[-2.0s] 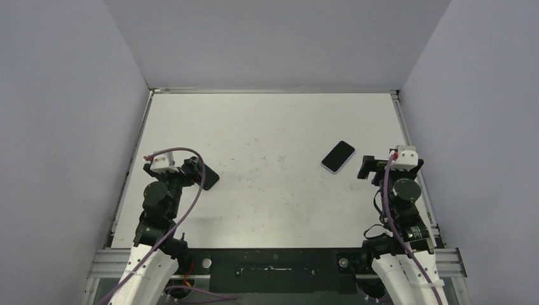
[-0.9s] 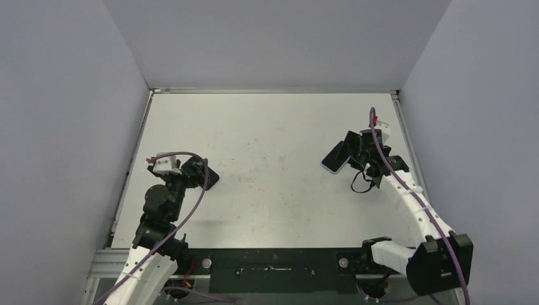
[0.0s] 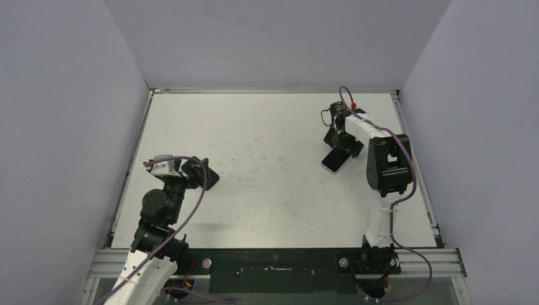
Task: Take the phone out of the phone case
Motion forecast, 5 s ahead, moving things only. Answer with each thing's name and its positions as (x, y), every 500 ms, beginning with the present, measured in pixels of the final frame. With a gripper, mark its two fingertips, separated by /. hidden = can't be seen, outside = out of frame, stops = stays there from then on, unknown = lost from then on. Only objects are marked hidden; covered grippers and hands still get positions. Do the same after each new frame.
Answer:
black smartphone: (338, 157) (338, 157) (335, 157) (316, 170) (295, 183) (279, 184) (270, 188) (266, 189) (264, 186) (262, 175) (257, 164)
lavender phone case: (338, 158) (338, 158) (335, 158) (316, 171) (295, 184) (279, 185) (270, 189) (266, 190) (264, 187) (262, 176) (257, 165)
robot's left gripper: (180, 158)/(206, 158) (181, 158)/(207, 158) (187, 166)/(211, 163) (209, 185)/(231, 182) (219, 185)/(238, 181) (237, 179)/(251, 174) (250, 181)/(263, 176) (259, 179)/(266, 176) (261, 174)/(262, 173) (256, 163)/(258, 162) (249, 155)/(250, 154)
robot's right gripper: (333, 147)/(354, 156) (329, 150)/(349, 161) (328, 151)/(346, 158) (305, 168)/(324, 169) (283, 181)/(300, 176) (268, 183)/(283, 175) (258, 187)/(272, 177) (255, 190)/(269, 180) (253, 186)/(266, 176) (260, 169)/(276, 158) (274, 174)/(288, 167)

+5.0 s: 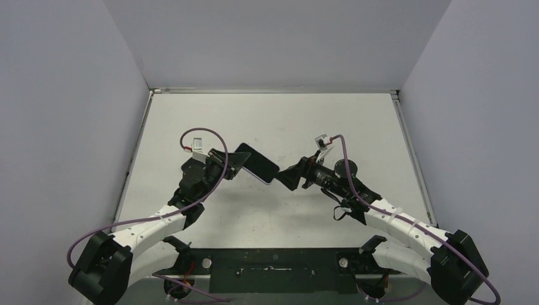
black smartphone: (257, 163) (258, 154) (261, 154) (262, 151) (264, 147) (264, 152) (257, 156) (256, 161) (257, 165) (256, 168) (256, 170)
lavender phone case: (257, 164) (258, 155) (261, 155) (262, 151) (264, 147) (264, 153) (257, 157) (256, 161) (257, 165) (256, 168) (256, 170)
robot's left gripper: (248, 153)/(249, 152) (249, 145)/(249, 144) (253, 145)/(253, 144) (253, 140)/(253, 139) (256, 137)/(256, 136) (258, 138)/(258, 137) (254, 143)/(255, 142) (258, 146)/(259, 147) (261, 152)/(261, 153) (261, 155)/(261, 156) (262, 156)/(262, 157)
robot's right gripper: (274, 174)/(288, 167) (273, 176)/(280, 171) (270, 173)/(272, 168) (268, 170)/(269, 168) (270, 170)/(272, 166) (273, 173)/(275, 169) (279, 183)/(286, 164) (277, 190)/(278, 171) (268, 193)/(267, 178) (264, 194)/(263, 189) (264, 196)/(263, 190)

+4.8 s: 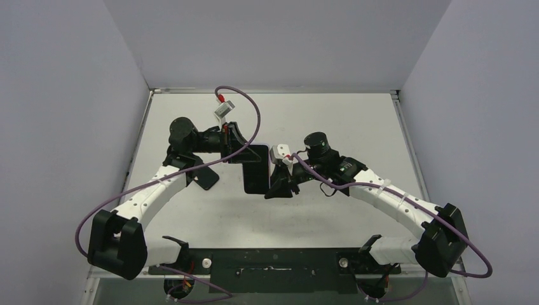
black smartphone: (256, 169) (257, 170) (256, 169) (260, 163) (262, 159) (258, 155) stops
lavender phone case: (256, 169) (257, 170) (256, 169) (260, 163) (262, 159) (258, 155) stops
robot's left gripper: (262, 156)/(262, 157) (263, 158)/(263, 158) (264, 156)/(264, 157) (266, 151)/(266, 152) (263, 142)/(263, 142) (255, 143)/(255, 142) stops
robot's right gripper: (264, 196)/(263, 190) (264, 197)/(263, 192) (263, 194)/(262, 189) (268, 181)/(268, 176) (276, 175)/(281, 166) (277, 169)/(290, 159) (274, 165)/(283, 166) stops

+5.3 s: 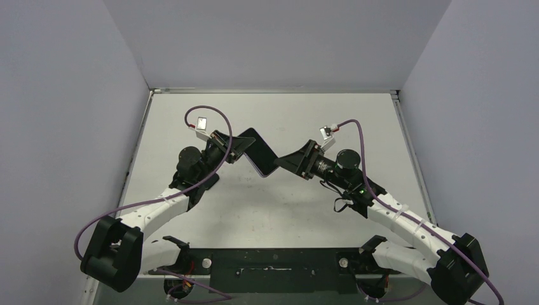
black smartphone: (259, 152) (260, 153) (263, 153) (265, 153) (264, 152) (266, 145) (268, 139) (269, 138) (274, 138) (278, 146) (293, 154)
lavender phone case: (259, 152) (260, 153) (263, 153) (265, 153) (264, 152) (266, 145) (268, 139) (269, 138) (274, 138) (270, 127) (263, 125)
robot's left gripper: (254, 139)/(254, 138) (255, 139)/(255, 138) (260, 140)/(260, 139) (263, 139)/(263, 139) (252, 141)/(256, 139) (251, 153)/(256, 151) (259, 159)/(264, 157) (268, 160)/(271, 159) (273, 154)/(274, 154) (267, 136)/(267, 136) (251, 135)/(252, 134)
robot's right gripper: (275, 160)/(281, 164) (276, 161)/(282, 164) (273, 161)/(277, 163) (272, 160)/(273, 161) (271, 158)/(272, 158) (274, 150)/(275, 151) (274, 145)/(275, 146) (275, 144)/(275, 145) (279, 147)/(280, 147) (281, 158)/(282, 158) (301, 156)/(302, 157)

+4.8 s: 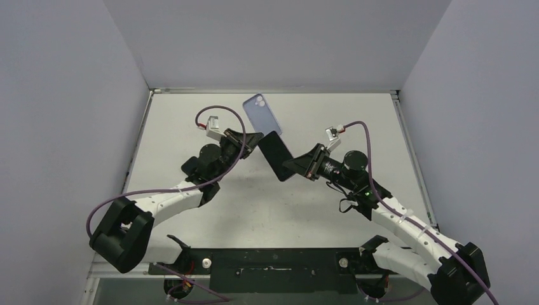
black smartphone: (277, 156) (311, 151) (311, 153) (311, 155) (305, 154) (298, 153) (296, 153) stops
lavender phone case: (262, 116) (265, 135) (277, 147) (281, 153) (281, 153) (279, 153) stops
robot's left gripper: (260, 133)/(261, 133) (257, 146)/(258, 145) (269, 159)/(270, 159) (265, 160)/(275, 156) (236, 151)/(256, 147) (204, 165)/(227, 161) (202, 172)/(226, 167) (199, 178)/(224, 174) (197, 180)/(222, 177) (195, 184)/(220, 176) (190, 187)/(211, 173)
robot's right gripper: (284, 162)/(285, 163) (315, 157)/(316, 158) (314, 160)/(315, 161) (313, 158)/(315, 159) (309, 159)/(310, 161) (296, 157)/(298, 160) (291, 153)/(301, 161) (286, 152)/(303, 159) (286, 150)/(305, 156) (298, 161)/(321, 162) (313, 149)/(337, 145)

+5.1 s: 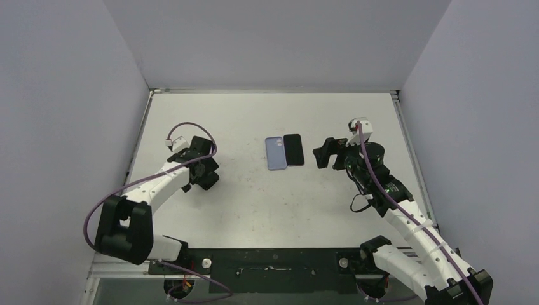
black phone in dark case: (200, 173) (200, 173) (200, 173) (204, 174) (223, 182) (229, 185) (231, 185) (231, 185) (233, 185) (234, 185) (241, 189)
robot's left gripper: (189, 184)/(208, 170) (190, 178)/(208, 163) (190, 180)/(206, 165) (194, 178)/(208, 167) (218, 183)/(233, 175) (220, 185)/(238, 178) (215, 186)/(238, 179) (217, 190)/(240, 184) (222, 189)/(245, 182) (226, 188)/(242, 185) (236, 193)/(251, 187)
robot's right gripper: (314, 150)/(339, 146) (319, 154)/(345, 150) (318, 157)/(344, 152) (306, 164)/(329, 161) (265, 184)/(286, 179) (256, 178)/(276, 173) (271, 179)/(291, 176) (281, 178)/(300, 175) (285, 179)/(306, 175) (282, 183)/(302, 180) (266, 189)/(285, 185)

